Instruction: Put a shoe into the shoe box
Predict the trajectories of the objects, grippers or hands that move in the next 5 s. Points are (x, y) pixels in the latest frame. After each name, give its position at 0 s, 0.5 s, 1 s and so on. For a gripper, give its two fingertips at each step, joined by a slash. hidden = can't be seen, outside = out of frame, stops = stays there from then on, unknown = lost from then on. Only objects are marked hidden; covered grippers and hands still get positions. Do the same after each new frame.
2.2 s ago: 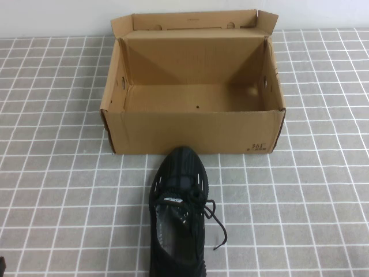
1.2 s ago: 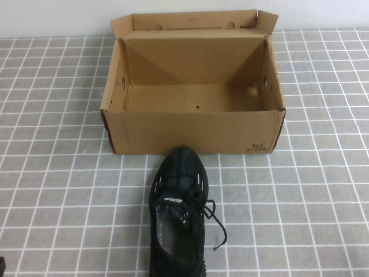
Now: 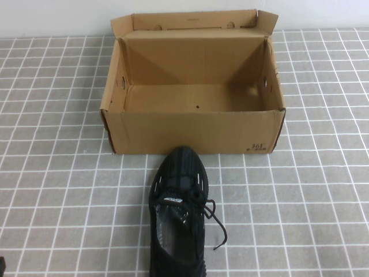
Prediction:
black shoe: (178, 215) (178, 215) (178, 215) (178, 215) (178, 215) (178, 215) (178, 215) (178, 215) (176, 218) (171, 222) (169, 179)
robot's right gripper: outside outside (330, 201)/(330, 201) (210, 229)/(218, 225) (188, 225)/(205, 208) (179, 219)/(186, 184) (172, 219)/(175, 184) (172, 220)/(175, 189) (169, 201)/(169, 197) (170, 190)/(171, 188) (183, 125)/(184, 124)

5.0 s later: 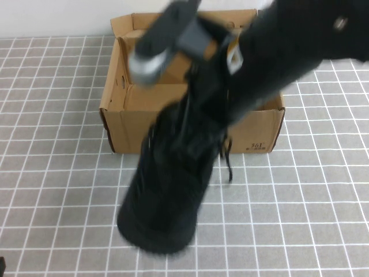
black shoe: (169, 179) (185, 93) (199, 81) (200, 79) (199, 80) (202, 80) (202, 80) (202, 79) (202, 79) (203, 76) (205, 72)
robot's left gripper: outside outside outside outside outside (82, 114)/(82, 114) (169, 55)/(169, 55) (198, 48)/(203, 84) (205, 62)/(208, 97) (207, 62)/(212, 94) (209, 57)/(215, 88)
robot's right gripper: (183, 125)/(184, 124) (203, 49)/(204, 48) (217, 54)/(218, 54) (215, 53)/(217, 53) (212, 55)/(214, 55) (216, 54)/(217, 53) (217, 53)/(219, 53) (217, 52)/(218, 52) (217, 51)/(218, 51) (216, 51)/(218, 51) (218, 46)/(219, 46)

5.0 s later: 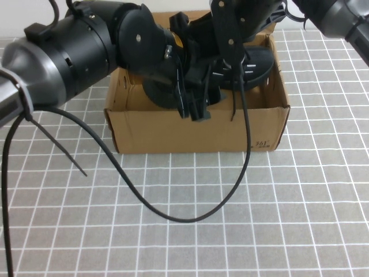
robot's left gripper: (209, 57)/(215, 88) (195, 51)/(200, 81) (179, 37)/(187, 67) (166, 35)/(175, 66) (197, 42)/(204, 75) (205, 58)/(210, 90) (199, 42)/(204, 76) (191, 29)/(195, 64) (185, 52)/(188, 86) (195, 55)/(198, 87) (193, 52)/(197, 83)
robot's right gripper: (218, 46)/(219, 46) (217, 40)/(218, 40) (218, 50)/(219, 49) (218, 50)/(219, 50) (220, 48)/(222, 48) (218, 49)/(219, 49) (216, 44)/(217, 44) (215, 43)/(216, 43) (215, 42)/(216, 41) stops

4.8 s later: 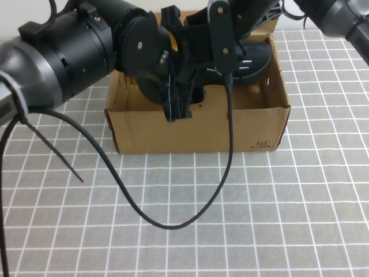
black shoe: (201, 69) (201, 71) (204, 69) (191, 72) (198, 53) (206, 42) (207, 38) (208, 33) (205, 34) (205, 32) (197, 47)
robot's left gripper: (195, 53)/(198, 84) (181, 55)/(186, 84) (186, 64)/(189, 84) (182, 68)/(182, 69) (185, 49)/(185, 50) (189, 39)/(189, 40) (189, 35)/(190, 36) (189, 32)/(189, 33) (190, 32)/(190, 33) (192, 30)/(192, 31) (194, 23)/(194, 24)
robot's right gripper: (214, 41)/(215, 41) (211, 43)/(212, 43) (210, 45)/(211, 44) (202, 42)/(219, 39) (216, 21)/(234, 17) (213, 17)/(236, 12) (205, 16)/(234, 11) (201, 14)/(227, 7) (191, 19)/(212, 12) (187, 7)/outside outside

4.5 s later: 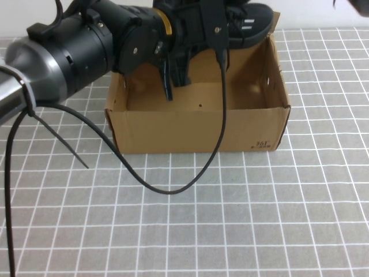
black shoe: (205, 32) (197, 47) (190, 62) (185, 67) (181, 64) (178, 62) (174, 57) (184, 63) (171, 86) (167, 91) (167, 91)
robot's left gripper: (192, 30)/(192, 31) (194, 23)/(194, 24) (185, 51)/(185, 52) (183, 58)/(183, 59) (179, 55)/(180, 56) (179, 50)/(179, 50) (167, 48)/(168, 49) (183, 41)/(183, 42) (192, 45)/(192, 45) (191, 24)/(191, 24) outside
robot's right gripper: (187, 7)/outside outside (187, 22)/(201, 16) (211, 19)/(211, 18) (228, 14)/(228, 14) outside outside outside outside outside outside

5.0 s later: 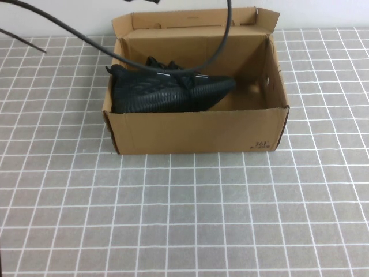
black shoe: (167, 91) (167, 91) (167, 91) (167, 92) (168, 92) (168, 92) (167, 92) (169, 91) (174, 90) (180, 63) (185, 59)
robot's left gripper: outside (138, 25)/(151, 29) (138, 31)/(160, 26) (146, 57)/(167, 50) (146, 60)/(167, 54) (148, 71)/(168, 65) (152, 77)/(168, 72) (158, 74)/(163, 72) (171, 60)/(171, 60) (176, 24)/(176, 24) (189, 24)/(190, 24)
robot's right gripper: outside outside outside outside outside outside outside outside outside (368, 36)/(368, 36) (367, 32)/(368, 32)

